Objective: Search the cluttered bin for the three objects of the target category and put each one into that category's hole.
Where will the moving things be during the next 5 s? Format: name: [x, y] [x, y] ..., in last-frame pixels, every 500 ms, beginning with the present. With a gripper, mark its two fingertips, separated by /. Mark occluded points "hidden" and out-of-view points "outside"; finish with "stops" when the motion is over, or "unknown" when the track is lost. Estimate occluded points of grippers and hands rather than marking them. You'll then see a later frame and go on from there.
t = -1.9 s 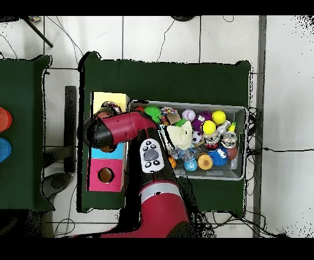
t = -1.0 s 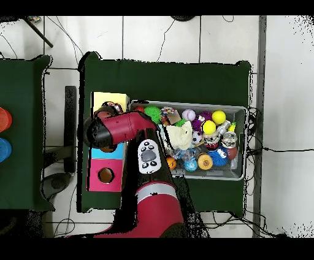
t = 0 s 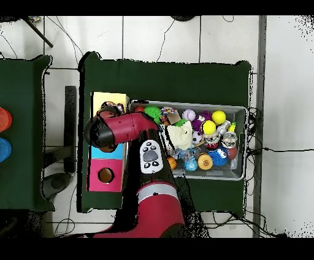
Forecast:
gripper: [115, 105]/[115, 105] [115, 105]/[115, 105] [115, 105]/[115, 105] [114, 105]/[114, 105] [113, 104]/[113, 104] [113, 104]/[113, 104] [112, 104]/[112, 104] [107, 104]/[117, 101] [107, 104]/[116, 100] [107, 104]/[116, 100] [105, 102]/[115, 98]

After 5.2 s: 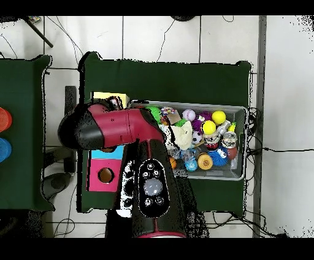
gripper: [104, 100]/[114, 96] [107, 95]/[118, 92] [115, 97]/[125, 94] [117, 95]/[128, 93] [125, 95]/[136, 94] [152, 97]/[163, 97] [164, 98]/[175, 99] [167, 100]/[178, 101] [175, 102]/[186, 104] [170, 110]/[180, 111] [164, 112]/[174, 112]

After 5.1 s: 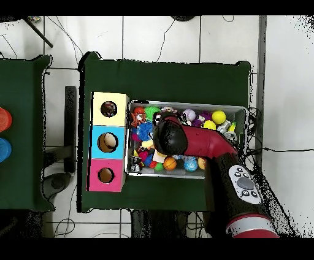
gripper: [163, 112]/[173, 112] [162, 110]/[172, 109] [163, 106]/[172, 106] [163, 104]/[173, 104] [163, 104]/[173, 104] [162, 105]/[171, 105] [160, 108]/[170, 108] [167, 111]/[176, 111] [169, 111]/[179, 111] [167, 110]/[176, 111] [167, 106]/[176, 106]

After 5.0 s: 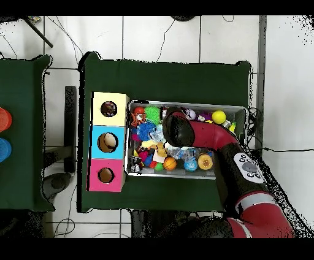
gripper: [167, 107]/[176, 106] [166, 106]/[174, 106] [168, 106]/[168, 106] [168, 106]/[168, 106] [161, 106]/[170, 105] [161, 106]/[170, 105] [164, 106]/[173, 106] [166, 106]/[175, 105] [161, 107]/[170, 107] [160, 109]/[169, 108] [164, 109]/[173, 109]

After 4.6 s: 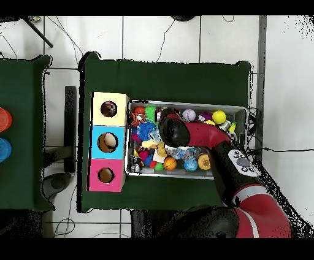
gripper: [160, 109]/[169, 108] [165, 109]/[174, 109] [170, 108]/[173, 108] [171, 108]/[171, 108] [169, 109]/[169, 109] [166, 112]/[166, 112] [165, 120]/[165, 120] [167, 113]/[167, 113] [162, 111]/[172, 110] [161, 112]/[171, 111] [160, 116]/[170, 116]

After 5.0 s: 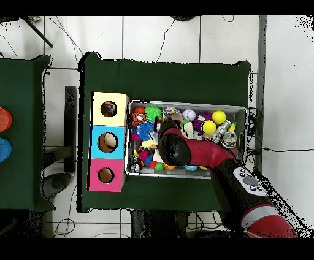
gripper: [160, 116]/[170, 116] [160, 116]/[169, 116] [166, 119]/[175, 119] [171, 122]/[180, 122] [171, 119]/[180, 119] [171, 118]/[180, 119] [170, 118]/[179, 118] [160, 115]/[169, 115] [161, 110]/[170, 110] [167, 108]/[176, 108] [168, 108]/[177, 108]

